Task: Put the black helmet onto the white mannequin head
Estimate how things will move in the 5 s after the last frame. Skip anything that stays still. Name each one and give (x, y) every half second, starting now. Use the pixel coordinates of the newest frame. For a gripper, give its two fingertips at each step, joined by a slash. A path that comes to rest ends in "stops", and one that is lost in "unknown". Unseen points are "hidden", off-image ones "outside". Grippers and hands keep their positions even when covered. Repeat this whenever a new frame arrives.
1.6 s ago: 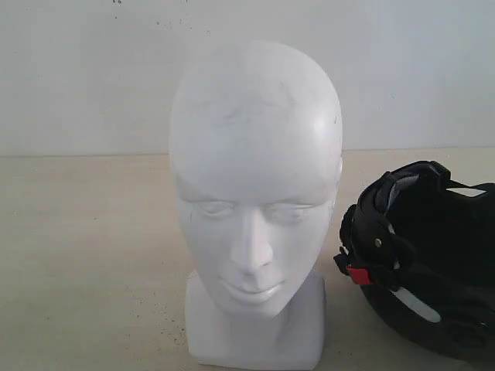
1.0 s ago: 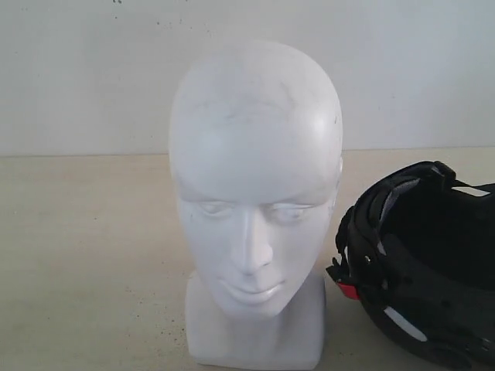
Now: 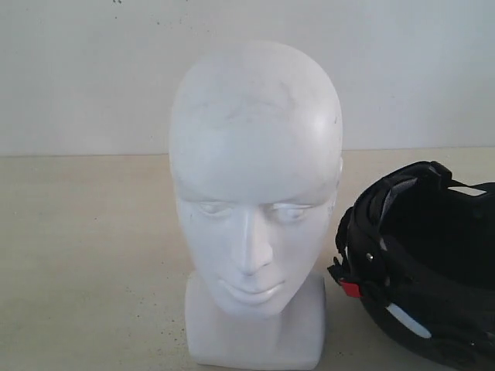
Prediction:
black helmet with visor: (435, 264) (434, 264) (434, 264) (438, 262) (438, 262) (464, 253) (492, 233) (493, 193) hidden hidden hidden
right gripper: outside outside (480, 328)/(493, 363) (463, 317)/(474, 362) (431, 305)/(441, 361) outside outside outside outside outside outside

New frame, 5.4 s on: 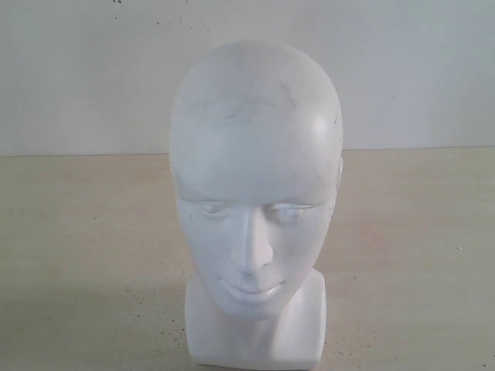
black helmet with visor: hidden hidden hidden hidden hidden hidden hidden (97, 0) (148, 6) (170, 12) (193, 18)

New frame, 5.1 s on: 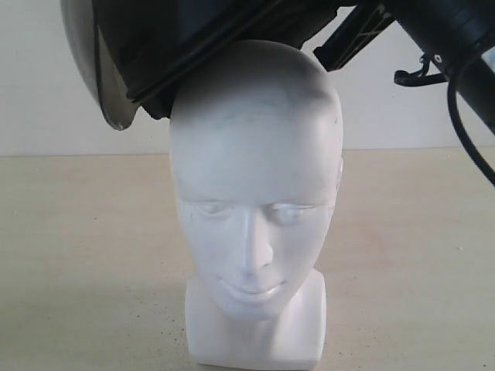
black helmet with visor: (197, 19) (216, 19) (230, 19) (233, 28) (229, 43) (238, 54) (240, 64) (239, 74) (240, 79) (247, 88) (250, 96)
right gripper: outside outside (379, 0)/(364, 4) (371, 0)/(351, 10) (361, 0)/(333, 21) (377, 0)/(344, 47) (378, 7)/(345, 71) (369, 20)/(339, 89) (368, 30)/(338, 97) (378, 55)/(344, 122) (384, 73)/(348, 139)

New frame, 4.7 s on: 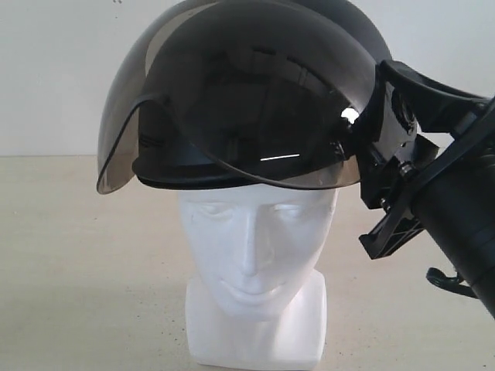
black helmet with visor: (250, 93) (251, 98) (251, 101) (252, 102) (252, 103) (252, 104) (248, 104) (272, 99) (278, 100) stops
right gripper: (382, 66)/(346, 133) (386, 77)/(350, 143) (389, 84)/(352, 150) (390, 88)/(355, 155) (390, 90)/(356, 157) (390, 92)/(356, 159) (389, 131)/(359, 205) (389, 172)/(364, 240) (439, 134)/(412, 205) outside outside

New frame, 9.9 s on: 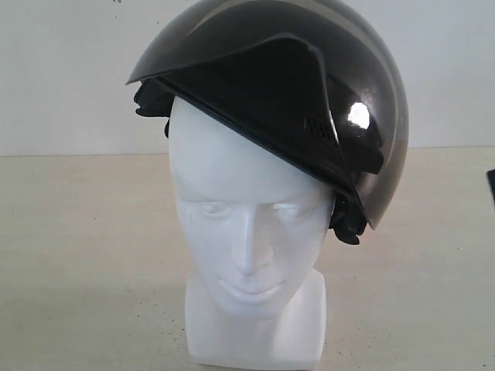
right gripper: (488, 175)/(493, 207) (487, 136)/(492, 166) (487, 97)/(490, 124) (470, 83)/(472, 118) (429, 107)/(428, 166) (437, 81)/(434, 141) (444, 55)/(440, 116) (452, 29)/(445, 91) (436, 0)/(432, 17) (399, 0)/(396, 9) (373, 0)/(367, 13)

